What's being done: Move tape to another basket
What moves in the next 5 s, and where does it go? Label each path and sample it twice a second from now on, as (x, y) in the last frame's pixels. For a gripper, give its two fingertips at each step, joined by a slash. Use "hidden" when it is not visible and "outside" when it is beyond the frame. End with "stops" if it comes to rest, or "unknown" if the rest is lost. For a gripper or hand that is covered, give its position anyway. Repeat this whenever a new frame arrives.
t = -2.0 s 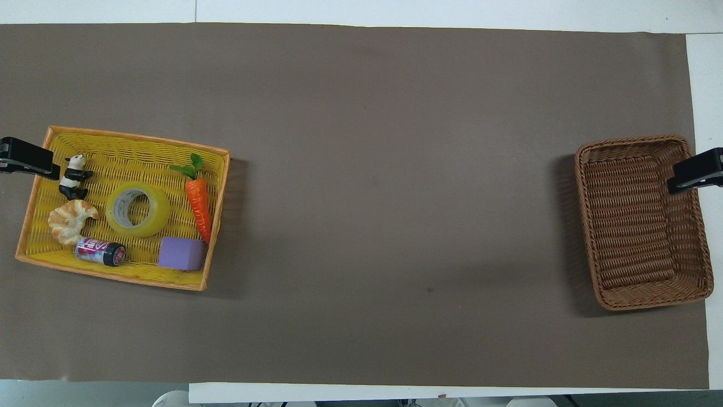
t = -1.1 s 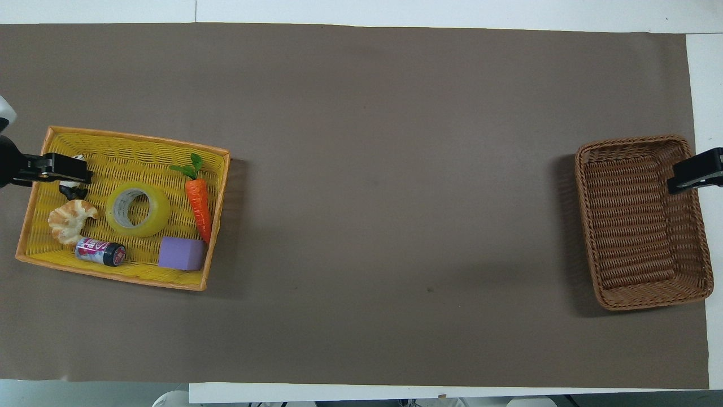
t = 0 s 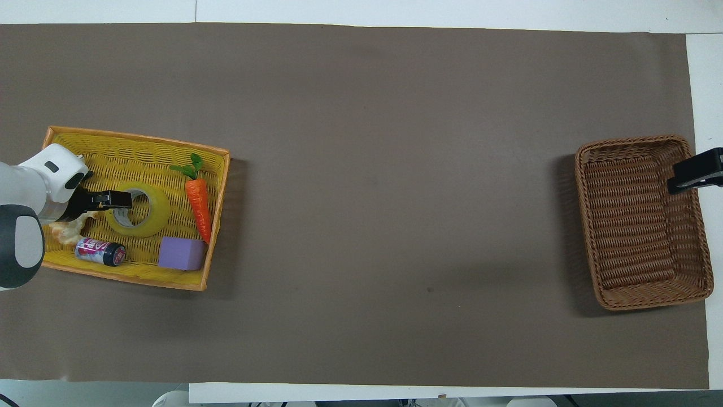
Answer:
yellow tape roll: (138, 209) (138, 209) (138, 209) (138, 202) (193, 165) (323, 184) (340, 192) (338, 189) (333, 177) (334, 169) (333, 168)
robot's left gripper: (125, 202)/(83, 206) (130, 203)/(89, 205) (129, 211)/(110, 212) (120, 204)/(111, 204) (169, 169)/(159, 170) (318, 194)/(308, 196) (323, 196)/(312, 198) (319, 193)/(308, 195) (317, 183)/(306, 185) (318, 175)/(307, 177) (316, 173)/(306, 176)
robot's right gripper: outside/(673, 187) outside/(673, 187) outside/(673, 187) outside/(673, 187) outside/(673, 187) outside/(673, 189) (699, 180)/(642, 182) (555, 163)/(530, 151) (438, 142)/(417, 121) (392, 148)/(367, 130) (373, 160)/(345, 144)

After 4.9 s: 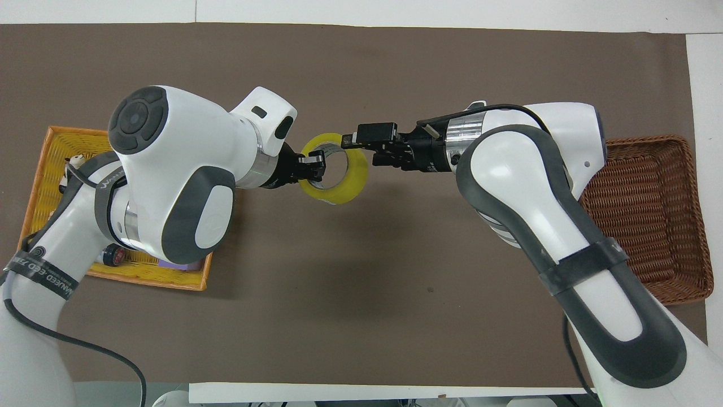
yellow tape roll: (333, 168) (333, 167) (333, 167) (332, 167) (331, 166) (331, 166) (331, 166) (357, 160) (460, 160) (585, 192) (652, 231)
robot's left gripper: (316, 174)/(306, 176) (316, 173)/(306, 176) (316, 173)/(306, 176) (316, 173)/(305, 175) (315, 172)/(305, 175) (315, 171)/(305, 174) (325, 162)/(296, 170) (262, 115)/(218, 135) (104, 114)/(55, 124) (42, 122)/outside (44, 122)/outside
robot's right gripper: (374, 159)/(346, 143) (370, 162)/(341, 146) (364, 167)/(335, 150) (358, 167)/(334, 154) (357, 166)/(335, 154) (356, 166)/(338, 156) (354, 167)/(337, 158) (362, 164)/(346, 155) (471, 155)/(461, 146) (603, 187)/(597, 184) (672, 228)/(668, 231)

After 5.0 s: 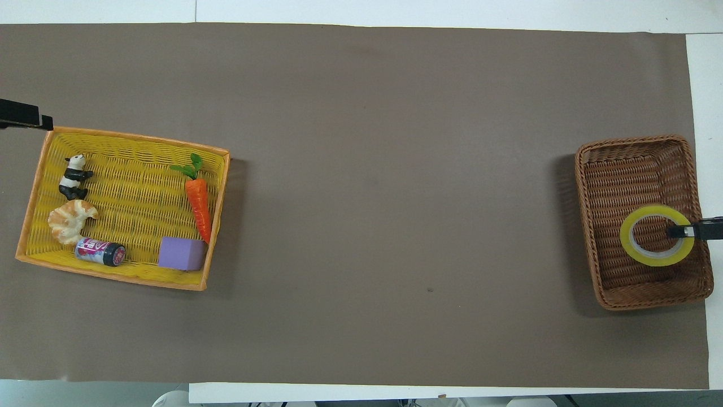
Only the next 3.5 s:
yellow tape roll: (657, 235) (639, 236) stops
robot's left gripper: (44, 122)/outside (45, 134)/outside (33, 161)/outside (34, 169)/outside (43, 164)/outside stops
robot's right gripper: (671, 230)/(667, 233) (654, 230)/(650, 233) (661, 224)/(652, 231) (674, 212)/(662, 222) (692, 183)/(670, 200) (705, 180)/(651, 187) outside/(685, 182) outside/(683, 179)

